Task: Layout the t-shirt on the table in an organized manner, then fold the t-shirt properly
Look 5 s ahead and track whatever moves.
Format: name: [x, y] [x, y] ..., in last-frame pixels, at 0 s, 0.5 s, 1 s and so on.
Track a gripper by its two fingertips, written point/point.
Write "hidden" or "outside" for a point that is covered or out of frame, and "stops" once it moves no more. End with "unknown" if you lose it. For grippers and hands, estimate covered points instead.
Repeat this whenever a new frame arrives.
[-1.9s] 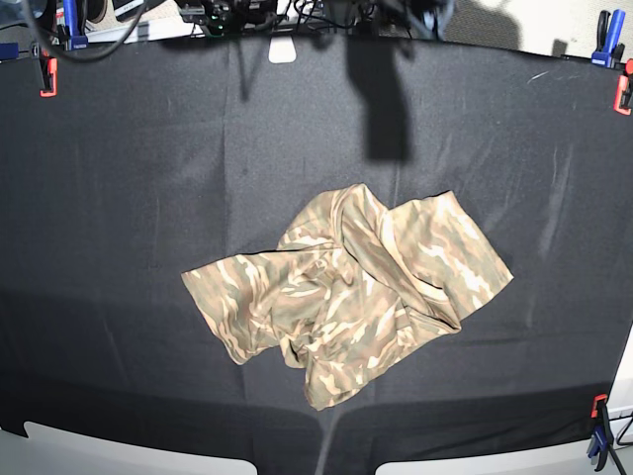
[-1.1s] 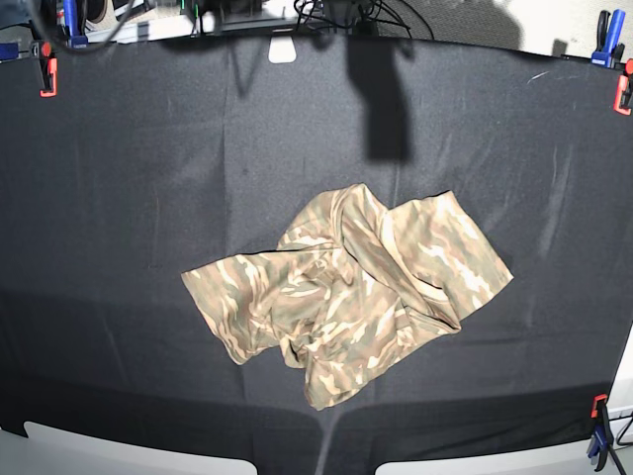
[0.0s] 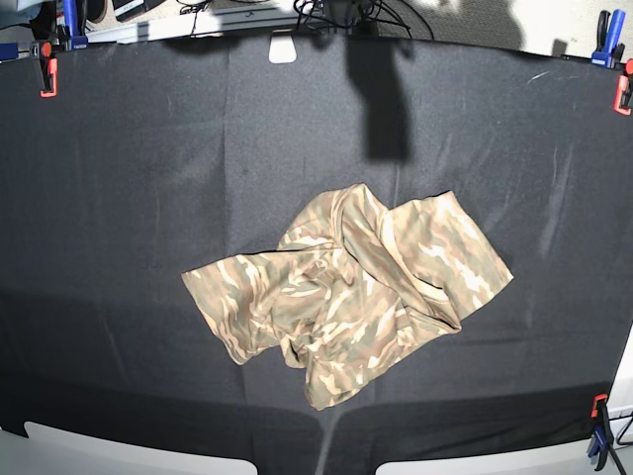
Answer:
robot's left gripper: outside [497, 41]/[473, 32] [499, 55]/[474, 45] [491, 143]/[467, 132] [491, 189]/[467, 179] [489, 185]/[465, 175] stops
robot's right gripper: outside outside [184, 20]/[158, 48] [182, 117]/[152, 150] [191, 157]/[161, 191] [188, 226]/[171, 252] [247, 247]/[239, 270] [284, 258]/[275, 280] [286, 247]/[279, 270] [285, 240]/[277, 262] [291, 256]/[289, 260]

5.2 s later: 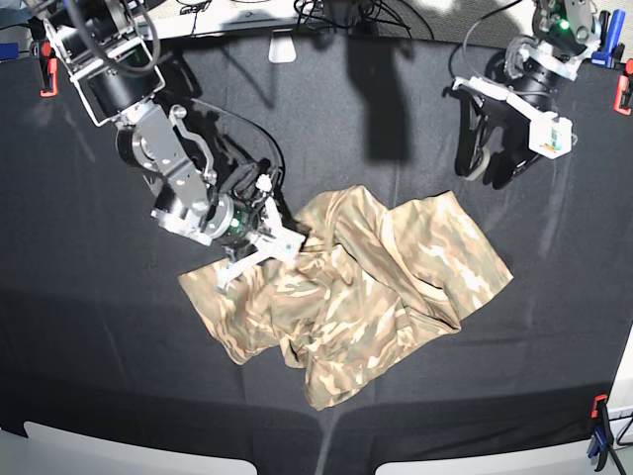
camouflage t-shirt: [349, 287] [345, 292] [301, 294] [242, 280] [228, 278] [226, 277] [226, 277] [226, 277] [249, 305] [334, 362] [405, 386]
robot's left gripper: [489, 185]/[464, 175] [432, 174]/[409, 160] [438, 211]/[415, 201] [452, 227]/[428, 219] [446, 285]/[424, 282] [434, 339]/[416, 341] [391, 321]/[372, 322] [383, 331]/[380, 331] [375, 398]/[375, 398] outside outside
robot's right gripper: [281, 253]/[281, 254] [197, 311]/[197, 312] [39, 326]/[39, 326] outside outside outside [21, 280]/outside [84, 319]/[69, 322] [55, 324]/[34, 326] [45, 310]/[23, 311] [152, 301]/[130, 307]

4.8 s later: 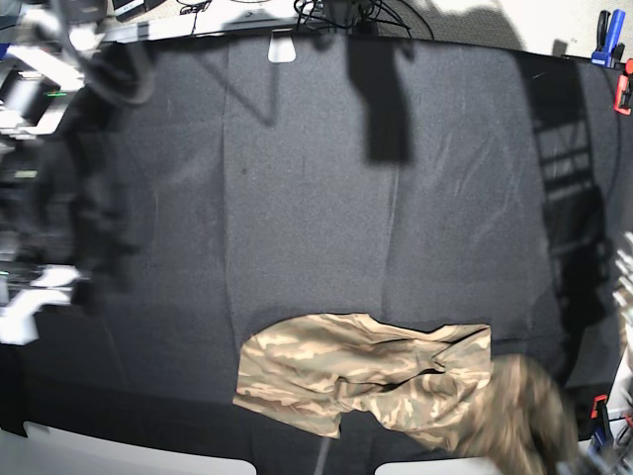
camouflage t-shirt: [405, 386] [405, 386] [409, 380] [429, 356] [430, 354] stops
robot's left gripper: outside outside [553, 356]/[553, 356] [542, 237]/[542, 238] [604, 240]/[604, 240] [553, 247]/[552, 248] [548, 248]/[548, 248] [548, 248]/[548, 248] [548, 248]/[548, 248] [547, 248]/[547, 248] [545, 256]/[545, 256]
robot's right gripper: [104, 309]/[83, 310] [200, 287]/[178, 301] [205, 301]/[183, 314] [205, 301]/[183, 314] [231, 327]/[209, 339] [315, 404]/[291, 402] [353, 396]/[335, 391] [336, 367]/[326, 365] [308, 318]/[308, 318] [158, 300]/[157, 300] [214, 343]/[213, 343]

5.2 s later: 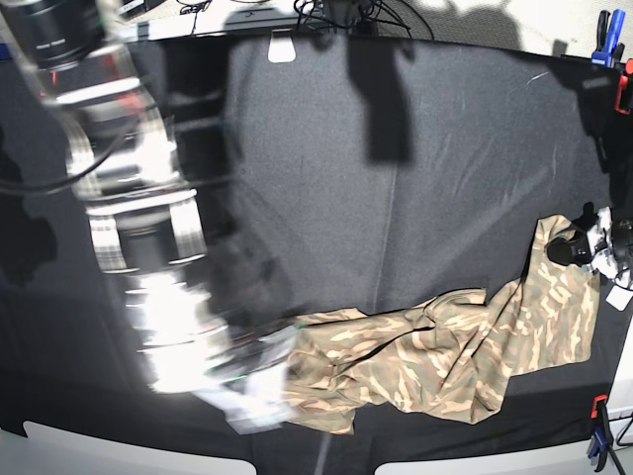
robot's left gripper: [546, 256]/[546, 256] [546, 255]/[545, 255] [546, 255]/[546, 255] [546, 255]/[546, 255] [546, 256]/[546, 256] [573, 273]/[573, 273] [568, 273]/[568, 273] stops
robot's right gripper: [280, 352]/[273, 357] [356, 341]/[352, 368] [354, 335]/[353, 355] [365, 345]/[365, 354] [341, 353]/[341, 354] [219, 365]/[219, 365] [241, 336]/[240, 336] [355, 362]/[344, 385] [350, 346]/[345, 370] [370, 356]/[367, 373] [373, 361]/[373, 361]

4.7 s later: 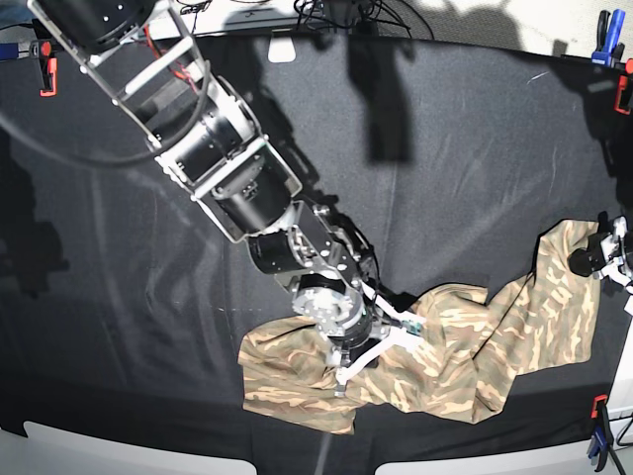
camouflage t-shirt: [429, 347] [429, 347] [429, 347] [429, 347] [429, 347] [429, 347] [429, 347] [428, 343] [427, 338] stops
robot's right gripper: [372, 363]/[371, 367] [359, 356]/[359, 356] [370, 321]/[370, 322] [391, 336]/[382, 362] [354, 355]/[346, 380] [377, 341]/[372, 359] [376, 359]/[376, 359] [394, 349]/[393, 350] [401, 266]/[400, 266] [271, 332]/[270, 332] [398, 333]/[378, 346]

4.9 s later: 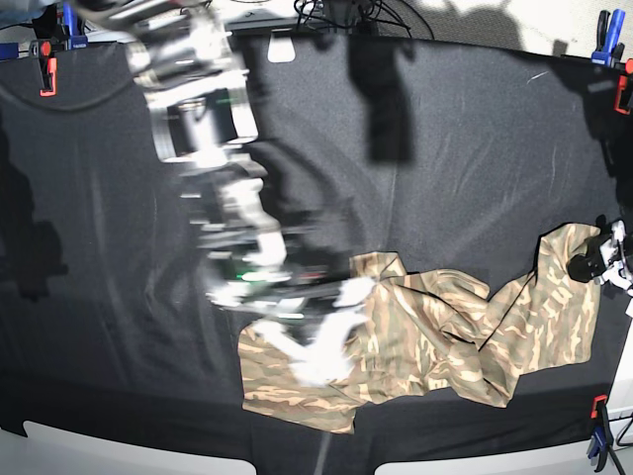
camouflage t-shirt: [427, 333] [427, 333] [427, 333] [427, 333] [427, 333] [425, 335] [422, 338] [423, 334] [413, 313] [393, 291] [392, 290]
robot's left gripper: [566, 276]/[566, 276] [566, 276]/[566, 276] [566, 276]/[566, 276] [568, 277]/[568, 277] [568, 277]/[568, 277] [570, 279]/[570, 279] [599, 283]/[599, 283] [596, 279]/[596, 279] [583, 248]/[583, 248] [570, 210]/[570, 210] [576, 211]/[567, 221]
robot's right gripper: [373, 326]/[358, 334] [405, 303]/[387, 316] [384, 296]/[384, 296] [387, 333]/[387, 333] [420, 290]/[399, 305] [371, 290]/[371, 290] [250, 371]/[249, 371] [220, 392]/[220, 392] [194, 275]/[193, 275] [142, 253]/[142, 253] [141, 252]/[141, 253]

